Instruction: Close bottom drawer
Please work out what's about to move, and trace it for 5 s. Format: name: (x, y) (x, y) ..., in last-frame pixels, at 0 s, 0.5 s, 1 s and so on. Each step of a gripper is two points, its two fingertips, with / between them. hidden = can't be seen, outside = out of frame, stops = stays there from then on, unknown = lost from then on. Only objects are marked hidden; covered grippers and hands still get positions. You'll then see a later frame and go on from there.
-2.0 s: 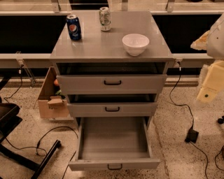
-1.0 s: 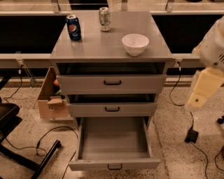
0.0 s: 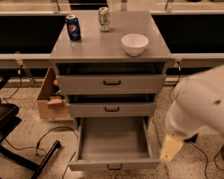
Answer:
robot gripper with yellow fingers: (165, 163)/(165, 152) (159, 177)/(160, 167) (159, 178)/(159, 170) (155, 178)/(157, 171) (152, 178)/(154, 178) (152, 178)/(154, 178) outside outside outside outside outside

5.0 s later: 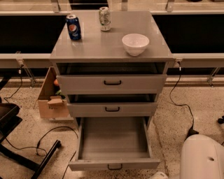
grey drawer with black handle: (114, 144) (114, 144) (114, 144) (114, 144) (114, 144) (114, 141) (114, 139) (114, 136) (114, 133) (113, 130) (113, 128)
robot gripper with yellow fingers: outside outside outside (131, 176)/(130, 177) (130, 169)/(130, 171) (130, 166)/(130, 168) (130, 162)/(130, 165) (131, 158)/(131, 161) (130, 155)/(130, 157) (128, 150)/(128, 152) (129, 145)/(128, 147)

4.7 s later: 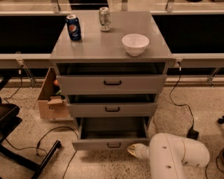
grey drawer with black handle: (113, 129) (113, 127) (113, 124) (113, 121) (113, 120) (113, 120) (113, 120) (113, 117) stops
robot gripper with yellow fingers: (128, 148)/(127, 150) (129, 143)/(129, 145) (131, 138)/(131, 140) (132, 133)/(132, 135) (133, 131)/(133, 134) (134, 131)/(133, 134) (133, 131)/(133, 137) (135, 127)/(135, 145) (134, 127)/(133, 142) (135, 128)/(134, 137) (141, 131)/(141, 133)

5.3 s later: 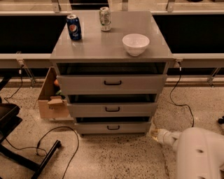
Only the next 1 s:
robot gripper with yellow fingers: (151, 131)/(151, 134) (169, 138)/(168, 140) (182, 143)/(181, 146)

